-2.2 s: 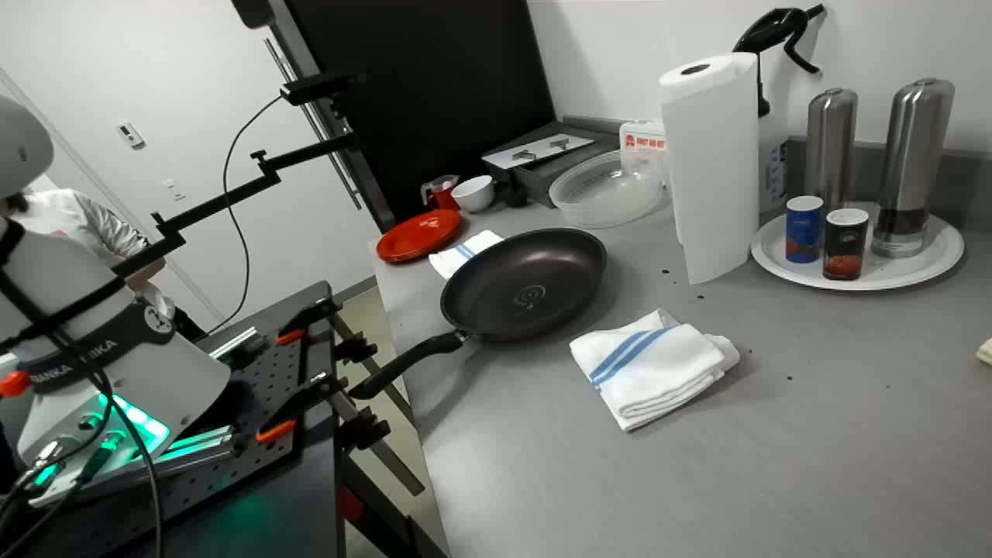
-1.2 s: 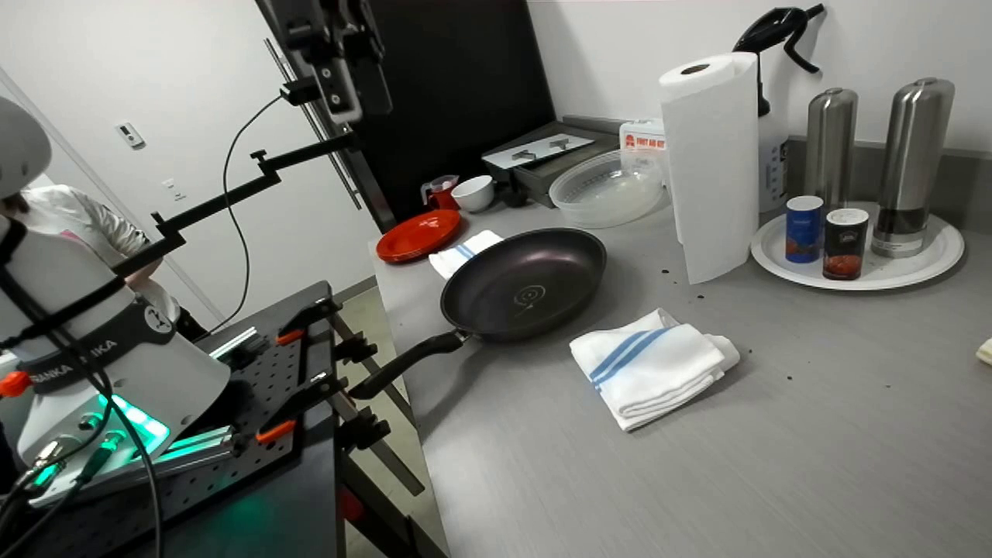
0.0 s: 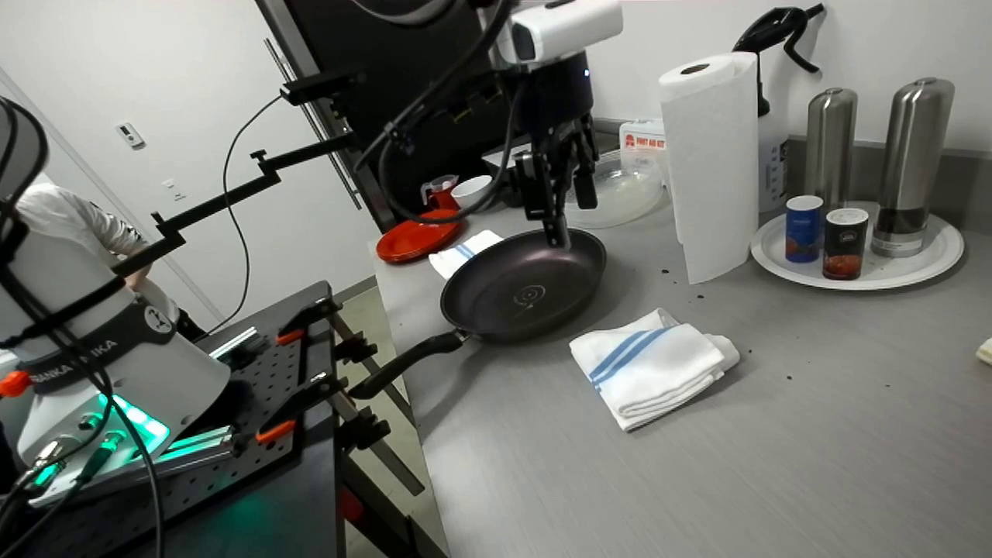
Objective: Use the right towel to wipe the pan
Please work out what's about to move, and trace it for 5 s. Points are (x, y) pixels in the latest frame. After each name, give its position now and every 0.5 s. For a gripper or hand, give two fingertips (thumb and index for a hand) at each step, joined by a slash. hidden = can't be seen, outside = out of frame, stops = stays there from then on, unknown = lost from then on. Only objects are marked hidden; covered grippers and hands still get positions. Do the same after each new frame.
white towel with blue stripes: (653, 367) (653, 367) (653, 367) (653, 367) (653, 367) (653, 367) (653, 367) (654, 366) (655, 361) (645, 348) (595, 296)
gripper: (564, 249)/(589, 210) (586, 284)/(611, 243) (594, 323)/(617, 281) (598, 349)/(617, 307) (619, 347)/(634, 306) (635, 364)/(648, 323) (638, 380)/(651, 338) (646, 374)/(651, 354) (648, 368)/(650, 361) (656, 348)/(657, 341) (651, 273)/(650, 267)

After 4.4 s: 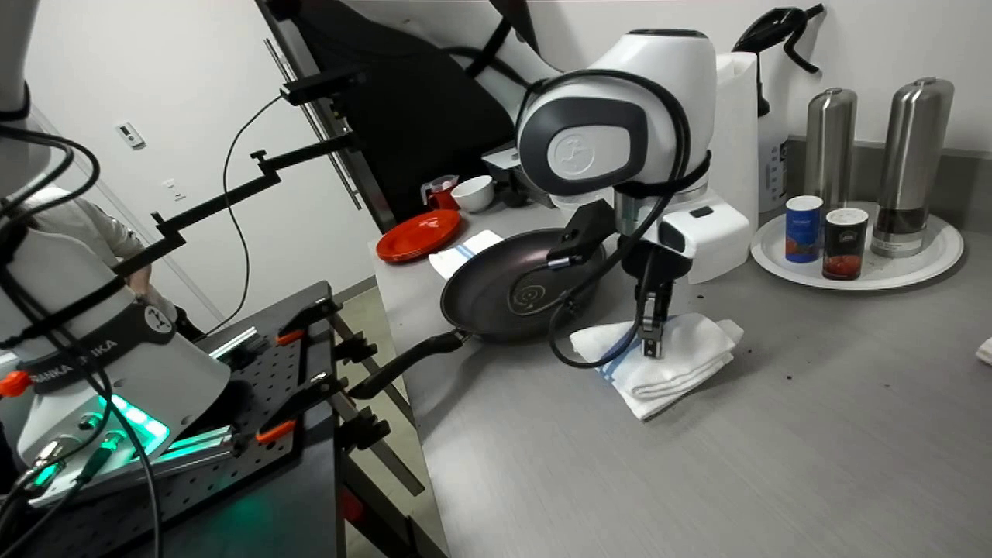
white towel with blue stripes: (656, 358) (605, 307) (554, 255) (507, 217) (484, 229) (491, 240) (506, 256) (525, 276) (537, 290) (540, 293) (543, 296)
human hand: outside outside outside (149, 268)/(142, 279) (167, 269)/(176, 275) (187, 279)/(200, 281) (202, 294)/(213, 294) (207, 305)/(220, 304) (212, 312)/(226, 311) stops
gripper: (651, 357)/(652, 351) (659, 289)/(658, 283) (589, 227)/(587, 222) (506, 218)/(503, 214) (490, 234)/(488, 232) (495, 241)/(493, 238) (515, 261)/(513, 258) (531, 281)/(530, 278) (548, 298)/(547, 295) (553, 307)/(552, 304) (554, 310)/(553, 307)

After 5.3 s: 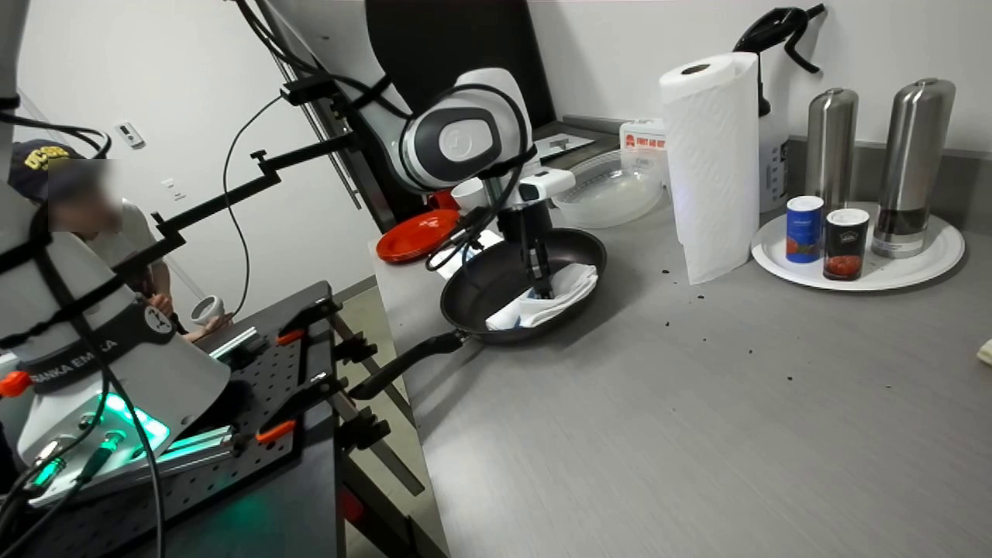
white towel with blue stripes: (544, 298) (532, 299) (519, 301) (500, 292) (493, 284) (485, 267) (476, 254) (480, 219) (538, 222) (624, 227) (640, 285)
human hand: (217, 318)/(231, 315) (225, 308)/(238, 304) (233, 298)/(245, 293) (234, 291)/(245, 286) (234, 279)/(245, 273) (228, 274)/(237, 268) (212, 265)/(222, 259) (177, 269)/(191, 267) (141, 284)/(149, 290) outside outside
gripper: (552, 312)/(551, 309) (537, 317)/(537, 314) (520, 311)/(520, 307) (502, 298)/(502, 295) (493, 288)/(493, 284) (485, 268)/(485, 264) (474, 253)/(475, 249) (479, 219)/(480, 215) (543, 225)/(541, 222) (631, 230)/(627, 227) (640, 285)/(639, 279)

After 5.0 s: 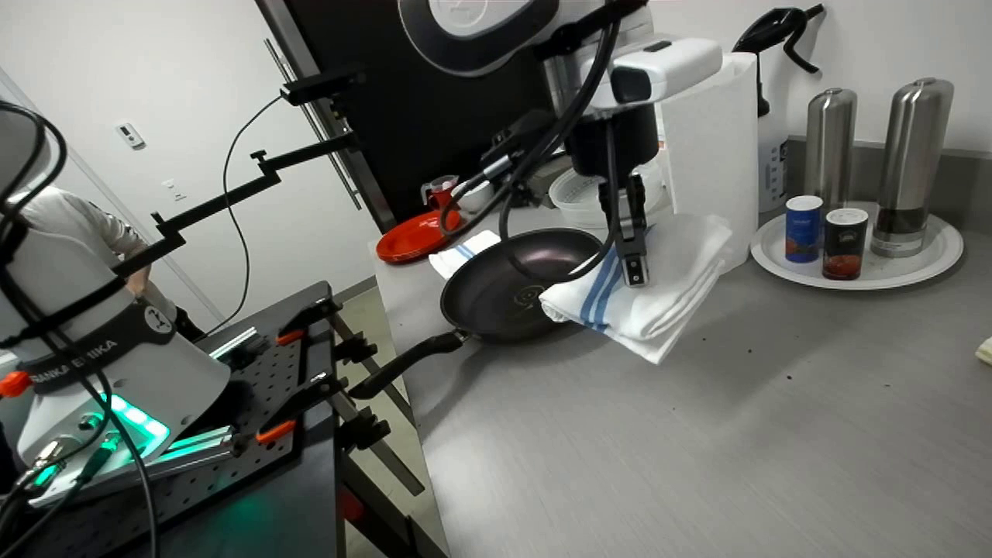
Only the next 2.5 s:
white towel with blue stripes: (640, 285) (641, 317) (642, 350) (644, 380) (653, 390) (656, 392)
gripper: (640, 285)/(639, 279) (627, 333)/(628, 325) (631, 367)/(632, 358) (642, 378)/(642, 370) (644, 387)/(645, 359) (623, 343)/(607, 296)

